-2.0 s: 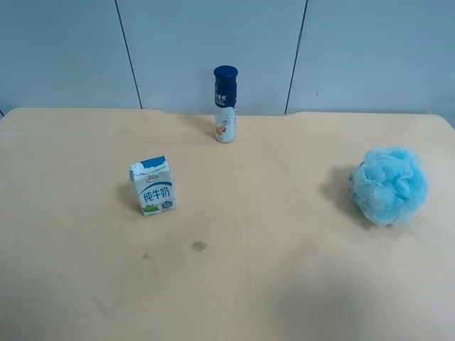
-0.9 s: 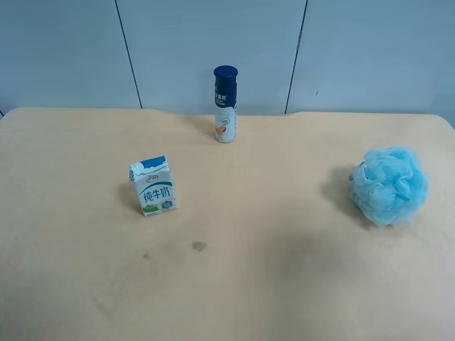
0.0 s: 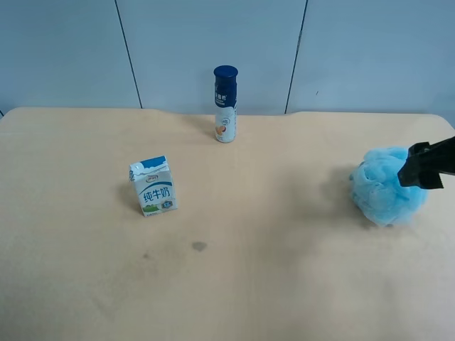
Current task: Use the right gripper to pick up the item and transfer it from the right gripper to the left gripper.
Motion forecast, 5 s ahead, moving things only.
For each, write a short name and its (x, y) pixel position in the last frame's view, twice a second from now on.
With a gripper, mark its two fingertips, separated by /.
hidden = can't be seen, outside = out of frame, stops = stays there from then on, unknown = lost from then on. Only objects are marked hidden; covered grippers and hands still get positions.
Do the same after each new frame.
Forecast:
blue mesh bath sponge: (389, 185) (389, 185) (388, 186) (385, 187) (383, 189) (381, 180) (363, 141) (312, 101) (256, 57) (232, 42) (230, 41)
right gripper: (400, 179)/(410, 153) (392, 161)/(392, 141) (367, 173)/(363, 155) (358, 182)/(352, 166) (353, 172)/(350, 166) (352, 158)/(350, 153) (349, 116)/(349, 111) (313, 72)/(315, 69) (270, 25)/(272, 21) (250, 9)/(252, 6) (248, 8)/(250, 5)

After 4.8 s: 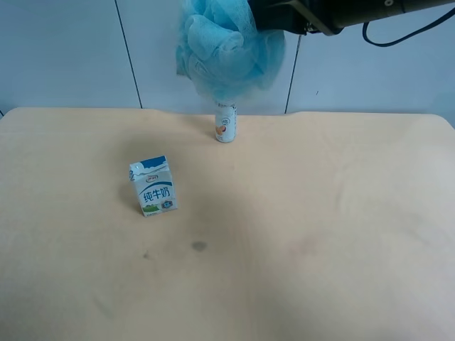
blue mesh bath sponge: (230, 41) (228, 40) (225, 37) (224, 32) (224, 29) (223, 28) (223, 28) (222, 22) (222, 17) (224, 17) (229, 18)
left gripper: outside outside (33, 109)/(11, 95) (63, 81)/(33, 67) (95, 77)/(63, 67) (169, 111)/(134, 100) (252, 96)/(208, 83) (250, 64)/(209, 55) (240, 41)/(209, 36) (225, 39)/(218, 36) (226, 39)/(218, 36)
right gripper: (248, 9)/(250, 5) (248, 8)/(250, 4) (248, 5)/(250, 2) (249, 1)/(251, 0) (250, 0)/(252, 0) (250, 0)/(252, 0) (250, 0)/(252, 0) (250, 0)/(252, 0) (250, 0)/(252, 0) (246, 0)/(255, 0) (232, 0)/(263, 1)

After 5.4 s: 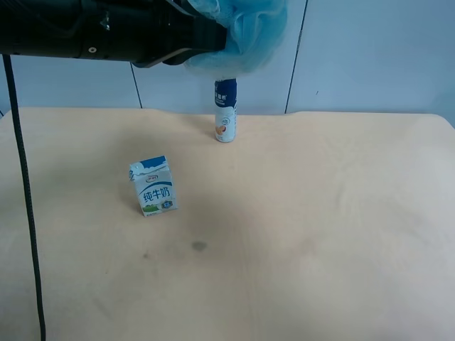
blue mesh bath sponge: (231, 17) (233, 17) (233, 17) (233, 17) (232, 16) (228, 15) (180, 7) (132, 48) (131, 97) (135, 117) (136, 129)
left gripper: (226, 38)/(218, 36) (226, 38)/(218, 36) (226, 38)/(218, 36) (226, 38)/(218, 36) (225, 38)/(217, 35) (221, 38)/(213, 35) (171, 26)/(166, 25) (127, 60)/(124, 57) (129, 105)/(127, 101) (134, 121)/(133, 117) (141, 131)/(136, 122)

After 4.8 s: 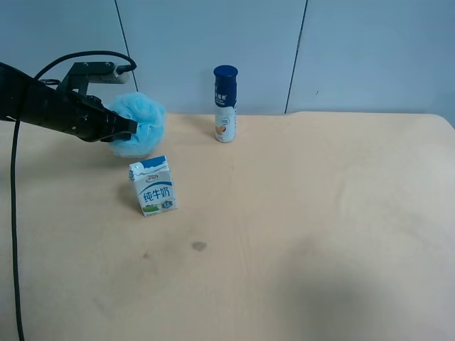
blue mesh bath sponge: (135, 125) (136, 135) (138, 140) (141, 141) (146, 143) (149, 143) stops
left gripper: (136, 128)/(134, 124) (148, 136)/(138, 119) (142, 107)/(129, 92) (114, 83)/(90, 66) (48, 87)/(21, 71) outside outside outside outside outside outside

